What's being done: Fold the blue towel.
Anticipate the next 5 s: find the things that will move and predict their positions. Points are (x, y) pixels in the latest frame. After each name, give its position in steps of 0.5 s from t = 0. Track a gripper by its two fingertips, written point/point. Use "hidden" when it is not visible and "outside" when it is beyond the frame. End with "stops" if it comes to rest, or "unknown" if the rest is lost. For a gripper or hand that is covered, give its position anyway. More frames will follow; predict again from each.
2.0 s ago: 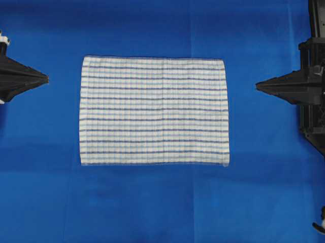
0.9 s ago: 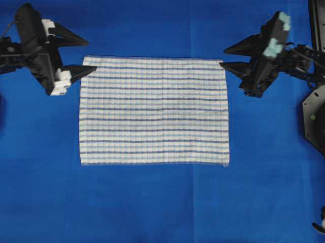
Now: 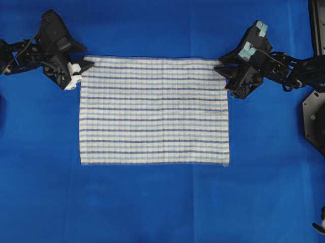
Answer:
blue-striped white towel: (154, 110) (154, 110) (154, 110) (154, 113) (154, 123) (154, 134) (153, 139) (153, 140) stops
robot's left gripper: (85, 50)/(93, 66) (89, 61)/(90, 63) (88, 60)/(90, 63) (88, 65)/(89, 68) (81, 91)/(81, 94) (74, 124)/(74, 127) (78, 145)/(77, 149) (80, 147)/(79, 153) (77, 130)/(74, 157) (82, 99)/(84, 125) (85, 99)/(89, 122)
robot's right gripper: (215, 72)/(228, 56) (218, 68)/(221, 63) (219, 63)/(222, 58) (219, 70)/(222, 65) (229, 90)/(231, 85) (234, 115)/(235, 109) (234, 140)/(234, 135) (227, 152)/(228, 138) (229, 162)/(229, 134) (225, 126)/(231, 101) (217, 125)/(225, 101)

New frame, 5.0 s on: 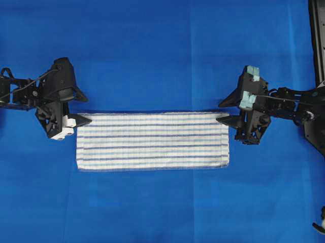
blue-striped white towel: (153, 141) (153, 141) (153, 141) (153, 135) (157, 119) (157, 97) (174, 83) (191, 80) (184, 82) (171, 93) (167, 98)
robot's left gripper: (85, 99)/(89, 122) (86, 100)/(90, 118) (88, 115)/(88, 117) (87, 111)/(87, 113) (95, 114)/(95, 117) (125, 132)/(125, 135) (171, 139)/(172, 142) (210, 145)/(210, 149) (198, 144)/(198, 146) (166, 140)/(167, 142) (152, 137)/(155, 150)
robot's right gripper: (217, 125)/(225, 101) (218, 124)/(225, 102) (220, 118)/(222, 113) (221, 117)/(222, 111) (226, 115)/(227, 108) (210, 61)/(213, 55) (198, 25)/(201, 19) (200, 15)/(204, 9) (184, 21)/(187, 15) (157, 27)/(160, 21) (146, 40)/(153, 27)

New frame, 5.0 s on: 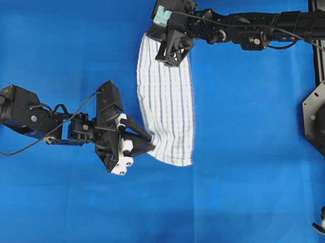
blue-striped white towel: (167, 98) (166, 97) (165, 97) (165, 97) (165, 97) (165, 97) (165, 96) (165, 95) (165, 96) (165, 108) (166, 124)
robot's left gripper: (152, 138)/(155, 149) (134, 128)/(141, 156) (123, 76)/(130, 106) (132, 41)/(142, 72) (132, 8)/(148, 33) (133, 14)/(148, 37) (134, 18)/(148, 37) (144, 32)/(146, 34) (145, 29)/(147, 32) (145, 58)/(146, 62) (149, 113)/(149, 117)
robot's right gripper: (147, 39)/(153, 27) (143, 37)/(156, 9) (174, 40)/(187, 9) (185, 45)/(197, 14) (181, 32)/(196, 6) (176, 37)/(192, 14) (174, 40)/(189, 20) (177, 37)/(182, 30) (181, 31)/(186, 24) (185, 56)/(189, 48) (190, 110)/(192, 101)

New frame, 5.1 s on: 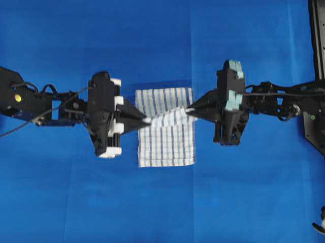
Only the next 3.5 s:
robot's left gripper: (149, 121)/(149, 125) (148, 141)/(148, 145) (147, 145)/(147, 148) (145, 135)/(145, 166) (129, 128)/(126, 158) (98, 104)/(93, 136) (58, 97)/(52, 129) (44, 98)/(38, 129)
robot's right gripper: (190, 115)/(192, 107) (190, 136)/(191, 127) (188, 144)/(190, 135) (187, 161)/(193, 131) (197, 162)/(197, 127) (235, 135)/(232, 96) (259, 124)/(257, 88) (260, 117)/(261, 84)

